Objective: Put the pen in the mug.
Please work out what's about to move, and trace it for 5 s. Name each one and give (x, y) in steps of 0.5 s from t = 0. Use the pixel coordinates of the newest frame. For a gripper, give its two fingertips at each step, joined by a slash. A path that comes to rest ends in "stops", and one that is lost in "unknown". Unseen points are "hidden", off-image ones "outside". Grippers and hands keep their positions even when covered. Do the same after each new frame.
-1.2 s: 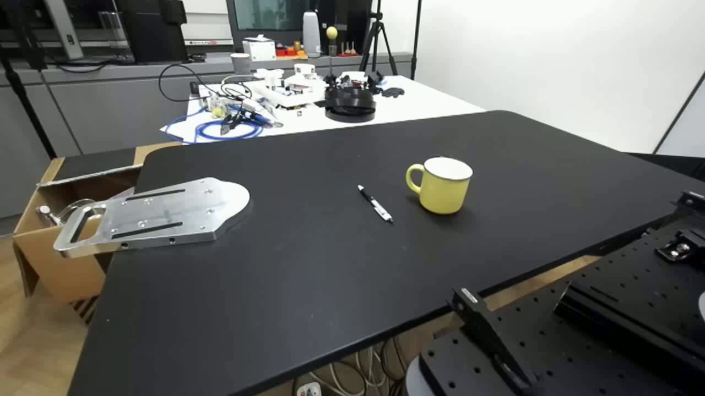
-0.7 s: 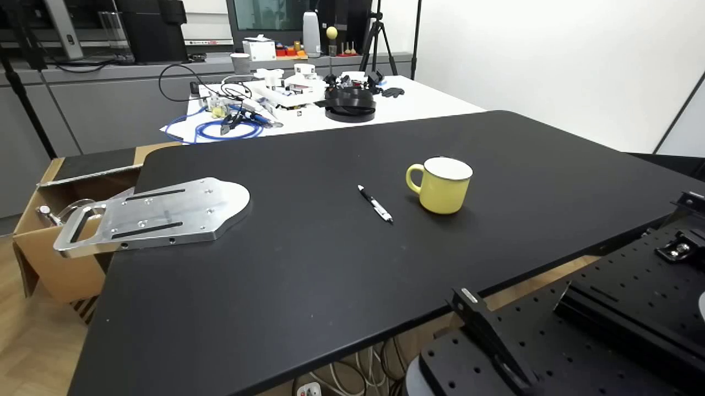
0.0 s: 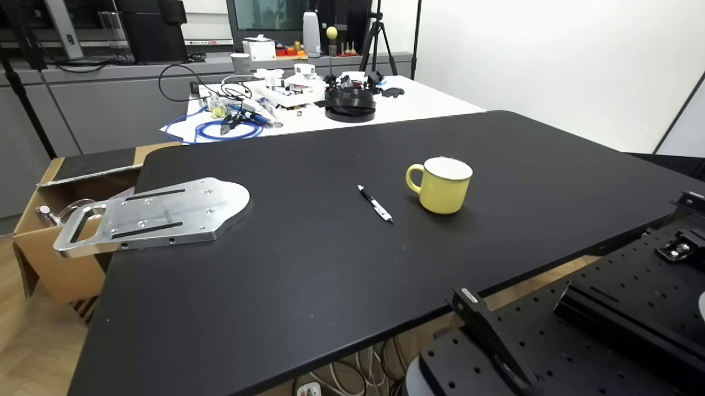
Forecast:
gripper: outside outside outside (416, 45)/(365, 35) (405, 91)/(356, 84) (405, 101)/(357, 95) (405, 101)/(357, 95) (404, 124)/(357, 120) (399, 160)/(354, 159) (391, 184)/(348, 183) (390, 193)/(349, 193)

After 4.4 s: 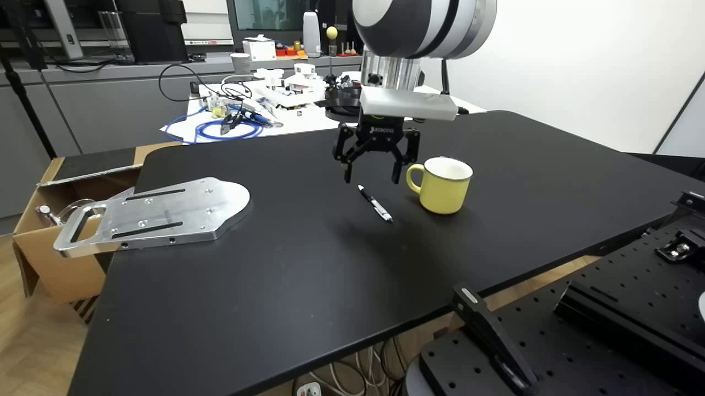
black and white pen: (376, 204) (376, 204) (376, 204) (375, 204) (377, 202) (378, 186) (381, 161) (395, 138) (414, 121) (431, 123) (446, 135)
gripper: (392, 180)/(349, 179) (390, 192)/(349, 191) (391, 200)/(350, 199) (385, 209)/(358, 209) (377, 206)/(370, 206) (382, 189)/(375, 188) (382, 161)/(376, 159) (400, 140)/(393, 138) (417, 125)/(409, 123) (446, 124)/(438, 122) (461, 139)/(453, 138)

